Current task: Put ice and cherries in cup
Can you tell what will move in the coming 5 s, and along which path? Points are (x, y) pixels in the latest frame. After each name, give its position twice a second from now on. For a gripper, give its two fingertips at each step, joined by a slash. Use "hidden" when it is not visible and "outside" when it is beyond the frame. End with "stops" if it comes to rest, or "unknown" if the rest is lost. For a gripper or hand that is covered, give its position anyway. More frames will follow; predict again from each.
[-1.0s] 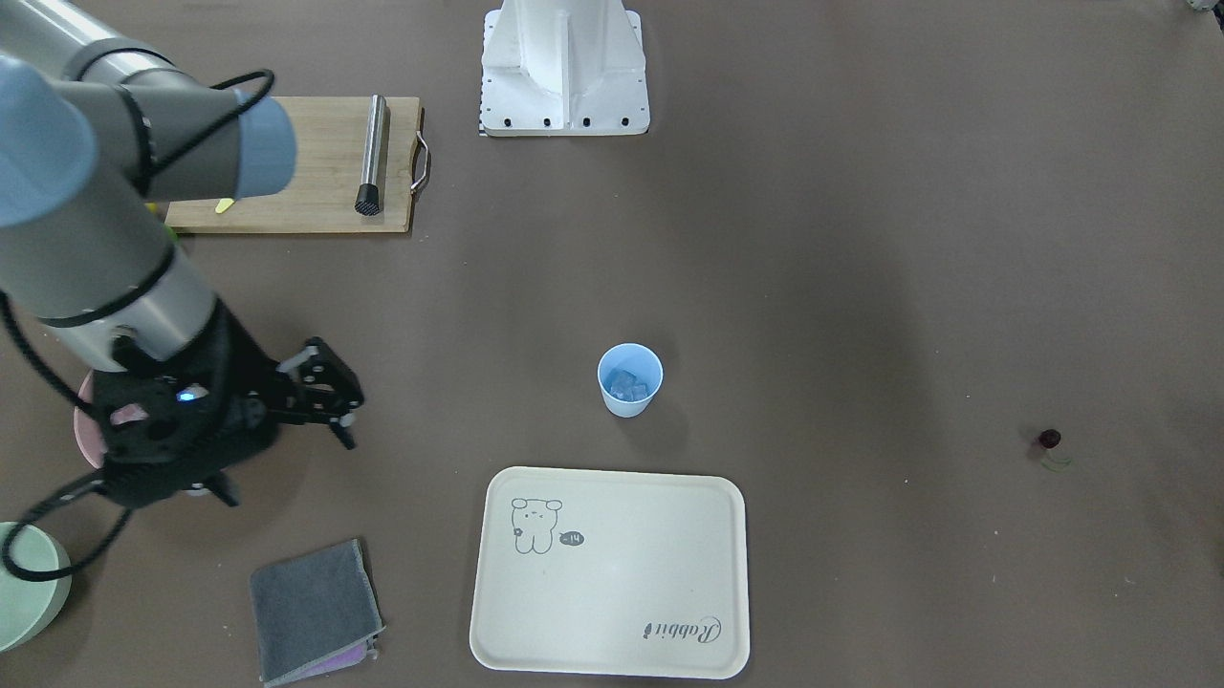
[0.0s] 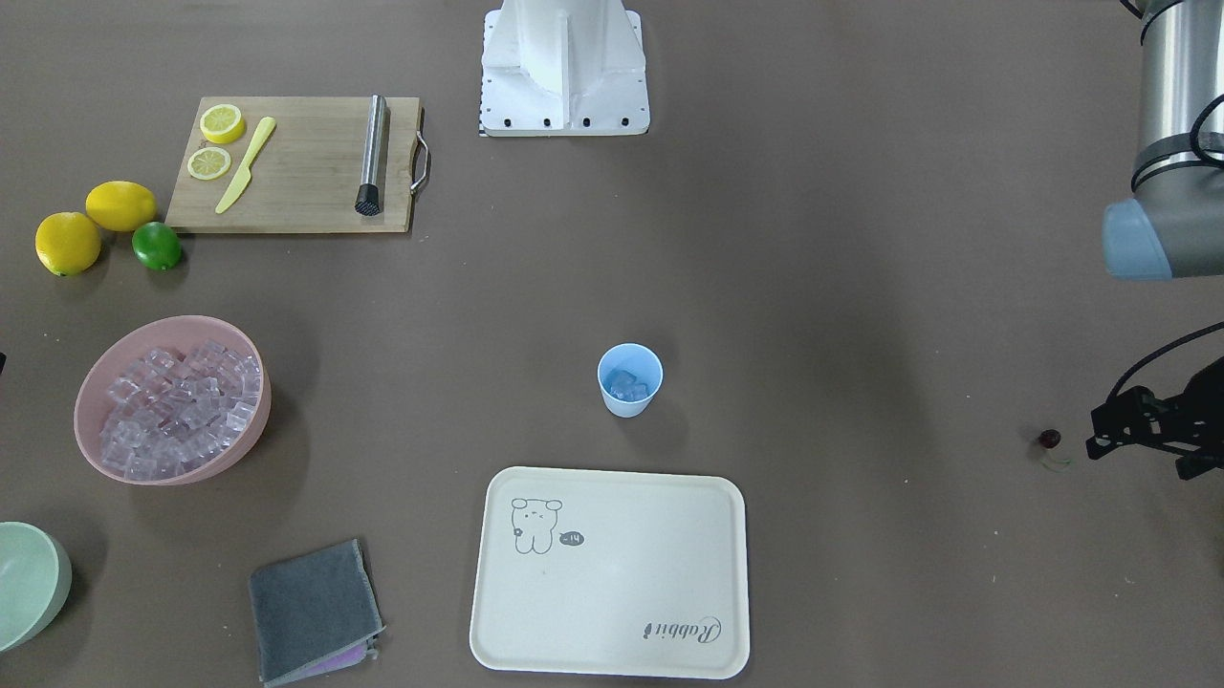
dark red cherry: (1050, 440) (1050, 440) (1050, 440) (1050, 440) hidden hidden hidden hidden hidden hidden (645, 369)
robot's left gripper: (1186, 447)/(1101, 429) (1159, 441)/(1083, 426) (1117, 433)/(1048, 418) (1106, 425)/(1043, 412) (1078, 421)/(1025, 409) (1080, 420)/(1029, 409) (1071, 419)/(1038, 412) (1092, 436)/(1079, 433) (1071, 460)/(1058, 457) (903, 426)/(891, 420) (700, 379)/(690, 373)
robot's right gripper: outside outside outside outside outside outside outside outside outside outside (1, 350)/outside

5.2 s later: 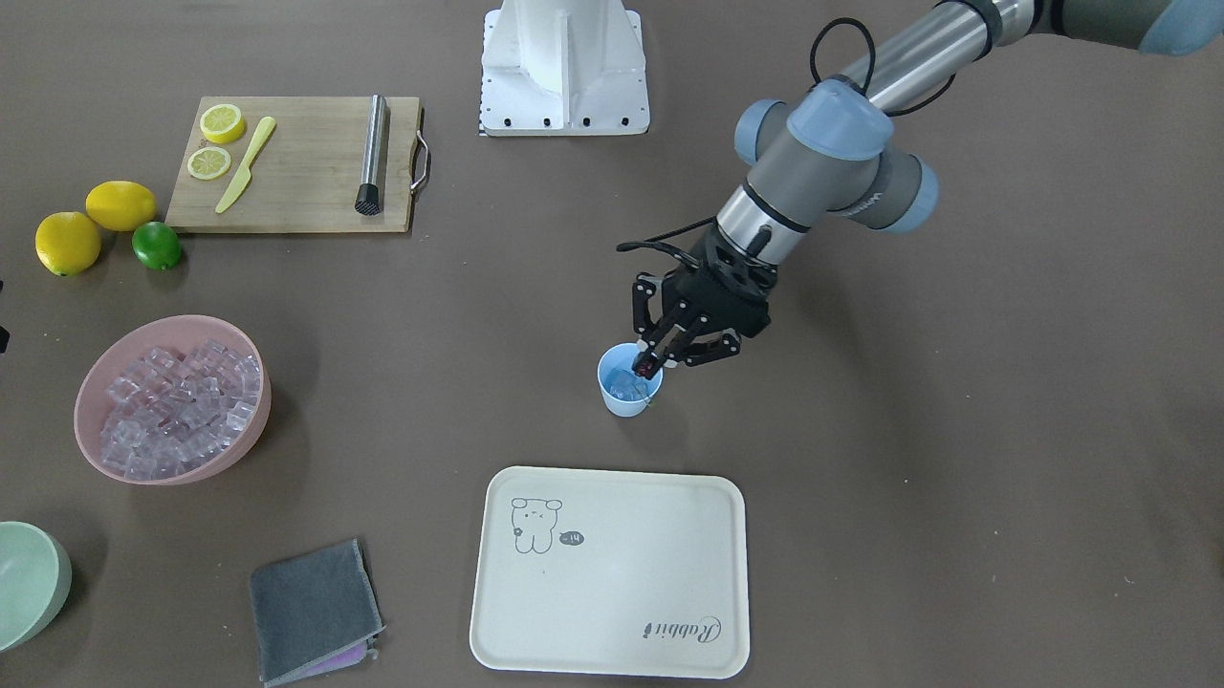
dark red cherry: (645, 369) (642, 377) (640, 384) (638, 390) stops
robot's left gripper: (646, 357)/(636, 351) (615, 344)/(606, 338) (640, 366)/(630, 361) (676, 391)/(628, 363) (823, 436)/(747, 397) (1172, 475)/(1074, 443) outside outside outside outside outside
robot's right gripper: (1, 350)/outside outside outside outside outside outside outside outside outside outside outside

